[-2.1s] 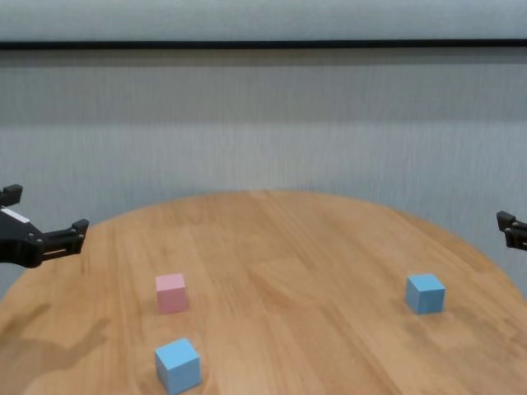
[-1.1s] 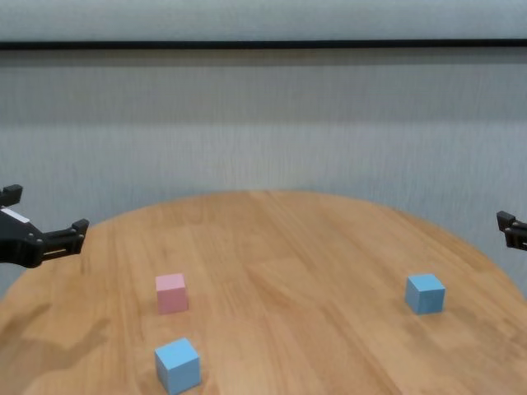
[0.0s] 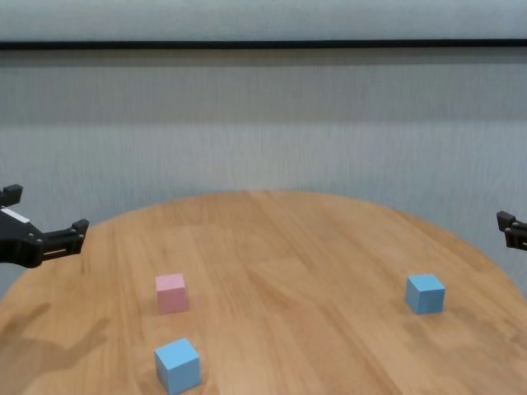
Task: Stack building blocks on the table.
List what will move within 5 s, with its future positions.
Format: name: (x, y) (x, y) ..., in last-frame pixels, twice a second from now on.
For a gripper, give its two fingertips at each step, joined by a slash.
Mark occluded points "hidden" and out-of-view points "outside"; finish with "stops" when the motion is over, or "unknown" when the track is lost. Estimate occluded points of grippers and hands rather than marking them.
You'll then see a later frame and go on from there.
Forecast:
robot's left gripper: (19, 183)/(81, 217) (28, 191)/(85, 227) (44, 203)/(91, 243) (56, 214)/(100, 256) (64, 232)/(110, 277) (98, 241)/(145, 288) (133, 251)/(180, 300) (147, 273)/(192, 324) (148, 288)/(192, 338) (154, 299)/(197, 350) (161, 309)/(202, 361)

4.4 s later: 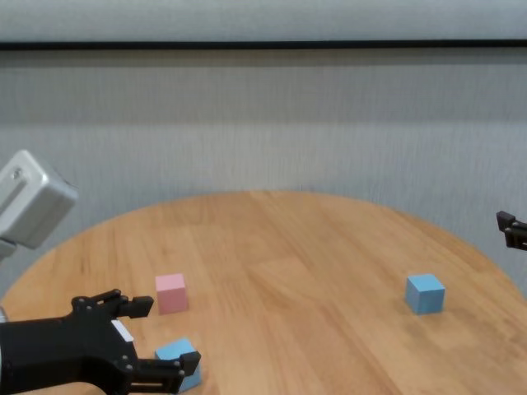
blue cube: (178, 366) (178, 366) (178, 366) (178, 366) (178, 366) (178, 366) (178, 366) (178, 366) (180, 367) (187, 330) (225, 296)
robot's left gripper: (153, 296)/(196, 347) (160, 308)/(201, 359) (166, 314)/(206, 366) (170, 317)/(210, 369) (172, 321)/(211, 374) (171, 325)/(211, 377) (172, 327)/(210, 377) (176, 333)/(205, 372) (178, 340)/(197, 364) (188, 309)/(204, 330) (223, 272)/(239, 291)

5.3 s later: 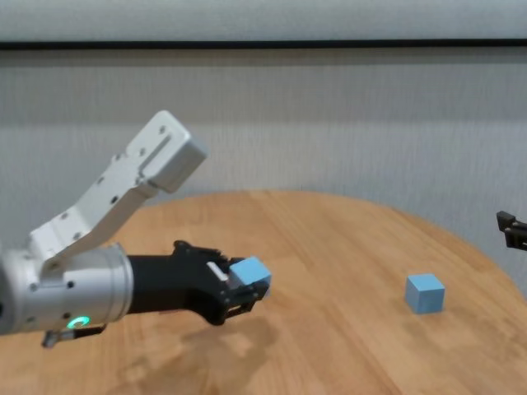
blue cube: (249, 280) (269, 286) (277, 301) (273, 302) (268, 302) stops
robot's left gripper: (245, 262)/(262, 281) (267, 269)/(283, 286) (271, 282)/(287, 300) (265, 277)/(285, 298) (240, 237)/(272, 268) (183, 194)/(225, 229) (153, 192)/(197, 228) stops
robot's right gripper: (497, 219)/outside (497, 219)/outside (497, 219)/outside (497, 219)/outside (497, 219)/outside (497, 219)/outside (485, 217)/outside (443, 215)/(501, 195) (408, 238)/(466, 224) (390, 257)/(449, 244) (391, 266)/(452, 253)

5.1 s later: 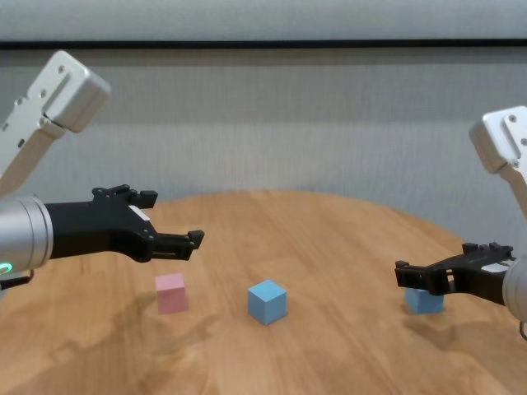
robot's right gripper: (393, 268)/(453, 255) (388, 275)/(449, 264) (385, 283)/(446, 272) (383, 291)/(444, 279) (382, 295)/(442, 282) (378, 295)/(438, 281) (377, 295)/(436, 282) (375, 295)/(434, 283) (376, 296)/(435, 285) (380, 299)/(433, 289) (388, 300)/(425, 293)

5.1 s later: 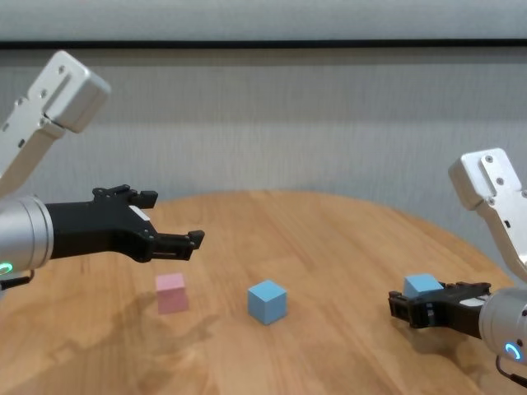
blue cube: (423, 294) (393, 254) (363, 214) (323, 211) (290, 226) (283, 247) (278, 262) (274, 269) (273, 273) stops
robot's right gripper: (389, 300)/(424, 293) (385, 281)/(408, 276) (341, 228)/(362, 223) (297, 213)/(317, 208) (267, 232)/(287, 226) (257, 256)/(277, 248) (256, 271)/(276, 262) (251, 277)/(271, 268) (250, 281)/(270, 272) stops

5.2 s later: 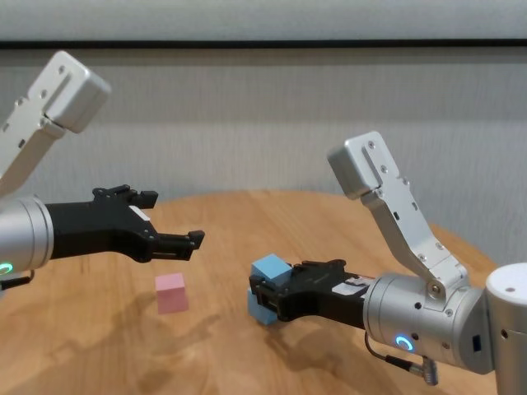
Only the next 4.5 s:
robot's left gripper: (156, 192)/(199, 229) (156, 192)/(199, 229) (156, 192)/(199, 229) (156, 192)/(199, 229) (156, 192)/(199, 229) (156, 192)/(199, 229) (156, 192)/(199, 229) (156, 192)/(199, 229) (155, 194)/(197, 231) (137, 212)/(178, 249)
robot's right gripper: (249, 282)/(268, 273) (249, 282)/(269, 273) (248, 282)/(268, 273) (247, 281)/(267, 273) (245, 283)/(269, 273) (240, 275)/(278, 259) (261, 239)/(312, 222) (314, 215)/(367, 201) (338, 218)/(390, 204) (338, 220)/(391, 205)

